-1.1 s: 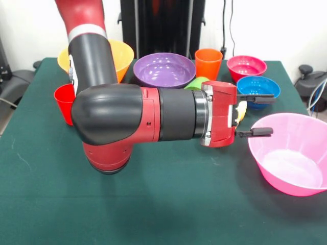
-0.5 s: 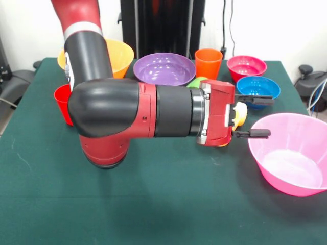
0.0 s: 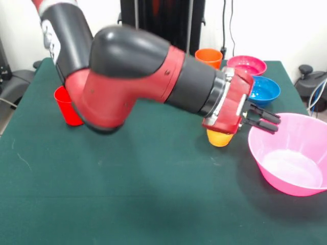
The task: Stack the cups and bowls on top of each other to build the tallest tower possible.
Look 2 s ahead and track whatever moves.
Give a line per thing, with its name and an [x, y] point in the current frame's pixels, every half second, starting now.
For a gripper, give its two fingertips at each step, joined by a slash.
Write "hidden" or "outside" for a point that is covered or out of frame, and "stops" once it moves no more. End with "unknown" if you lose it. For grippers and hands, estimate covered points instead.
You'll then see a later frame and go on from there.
gripper: [282, 118]/[279, 126] [283, 117]/[283, 117] [286, 130]/[286, 130] [302, 129]/[302, 129] [283, 122]/[283, 122]

